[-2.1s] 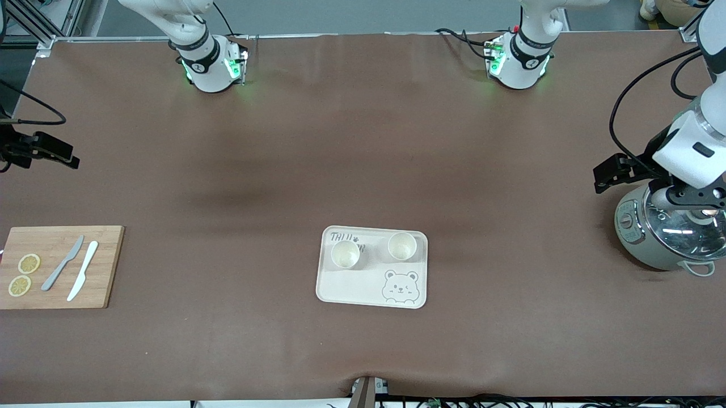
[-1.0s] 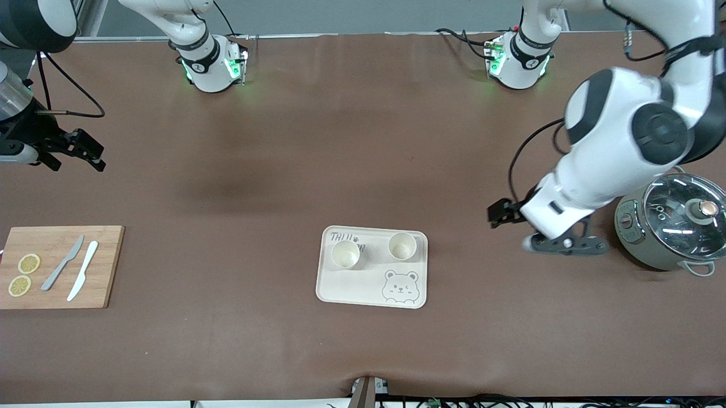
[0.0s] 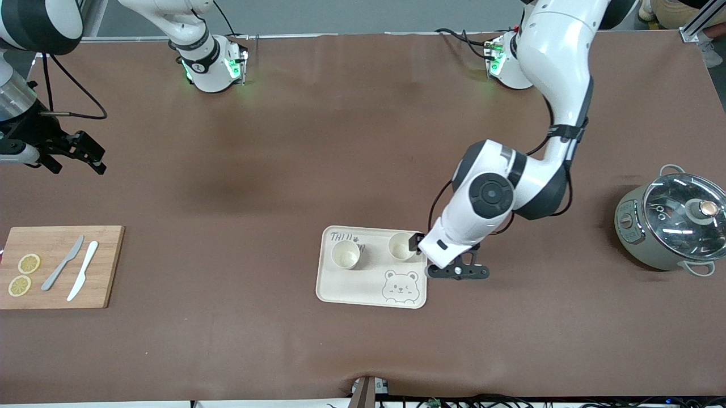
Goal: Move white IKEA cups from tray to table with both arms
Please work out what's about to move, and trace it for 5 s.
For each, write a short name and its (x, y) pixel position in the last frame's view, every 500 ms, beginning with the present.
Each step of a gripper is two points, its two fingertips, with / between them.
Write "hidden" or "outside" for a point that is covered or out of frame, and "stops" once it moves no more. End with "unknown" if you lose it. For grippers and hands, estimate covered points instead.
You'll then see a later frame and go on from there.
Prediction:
robot's left gripper: (418, 251)/(453, 252) (409, 254)/(444, 255) (404, 258)/(438, 258) (402, 258)/(435, 258) (401, 259)/(433, 258) (405, 257)/(437, 256) (403, 252)/(436, 250) (407, 245)/(439, 243) (407, 245)/(439, 243) (407, 250)/(438, 248) (413, 250)/(428, 248)
robot's right gripper: (61, 171)/(102, 172) (56, 163)/(98, 164) (51, 149)/(94, 149) (51, 140)/(93, 140) (36, 144)/(82, 143) (17, 143)/(65, 143) (25, 136)/(72, 136) (40, 121)/(84, 120) (10, 121)/(64, 122) (2, 140)/(56, 140) outside/(45, 139)

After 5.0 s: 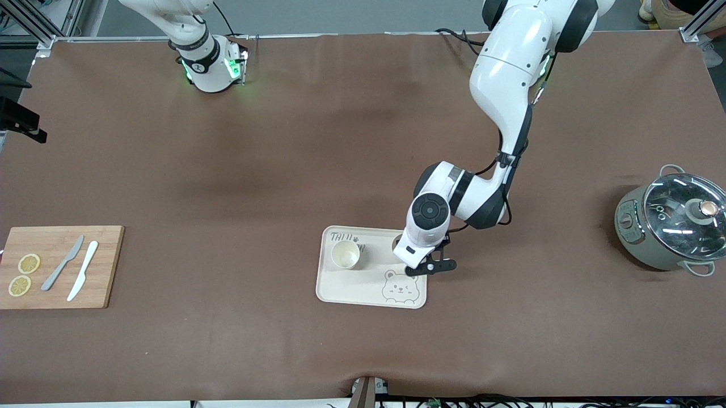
white cup: (404, 246) (406, 249) (417, 252) (479, 249) (571, 236) (591, 220) (574, 213) (561, 215) (559, 221) (557, 225) (554, 227)
robot's left gripper: (412, 250)/(429, 247) (421, 254)/(422, 254) (424, 259)/(425, 259) (488, 250)/(490, 250) (610, 240)/(612, 240) (598, 225)/(599, 225) (583, 218)/(584, 218) (561, 218)/(562, 218) (564, 228)/(565, 228) stops
robot's right gripper: outside/(44, 139) outside/(47, 139) (23, 136)/(65, 145) outside/(47, 148) (29, 171)/(75, 167) (111, 196)/(153, 189) (241, 223)/(277, 228) (278, 240)/(310, 247) (306, 240)/(338, 244) (305, 243)/(337, 247) (307, 250)/(338, 254)

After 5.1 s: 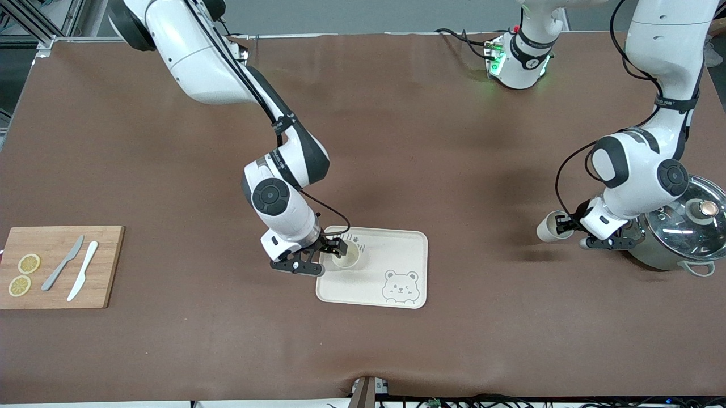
white cup: (346, 254) (346, 254) (346, 254) (346, 254) (344, 255) (307, 256) (244, 251) (194, 246) (165, 247) (171, 250) (174, 252)
robot's left gripper: (559, 232)/(560, 232) (556, 235)/(557, 235) (552, 235)/(557, 235) (543, 234)/(568, 236) (548, 233)/(577, 235) (559, 234)/(589, 237) (573, 241)/(605, 243) (577, 254)/(610, 253) (584, 267)/(619, 263) (583, 243)/(622, 240) (582, 216)/(625, 215)
robot's right gripper: (308, 251)/(338, 254) (310, 254)/(340, 257) (313, 254)/(343, 256) (323, 256)/(339, 258) (334, 258)/(335, 258) (326, 257)/(327, 257) (231, 256)/(232, 255) (159, 248)/(160, 247) (154, 256)/(155, 255) (160, 257)/(161, 257) (164, 259)/(164, 259)

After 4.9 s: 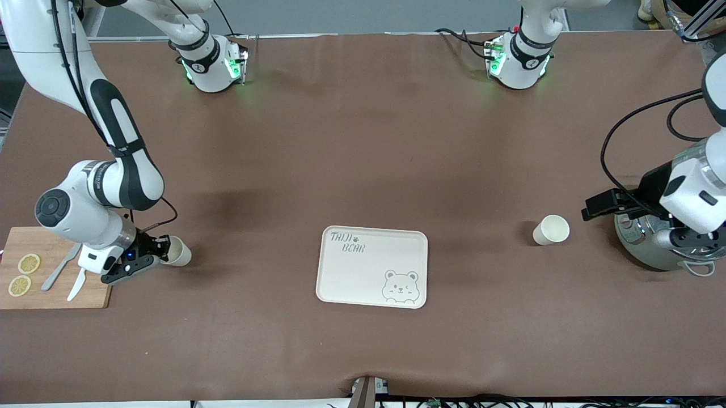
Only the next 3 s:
robot's left gripper: (585, 217)/(626, 216) (584, 211)/(630, 211) (590, 224)/(637, 224) (588, 242)/(634, 245) (590, 244)/(637, 248) (587, 244)/(634, 248) (570, 228)/(616, 235)
robot's right gripper: (163, 259)/(164, 258) (165, 259)/(166, 259) (157, 263)/(173, 256) (118, 258)/(150, 242) (51, 192)/(92, 181) (21, 146)/(68, 142) (22, 149)/(68, 147)

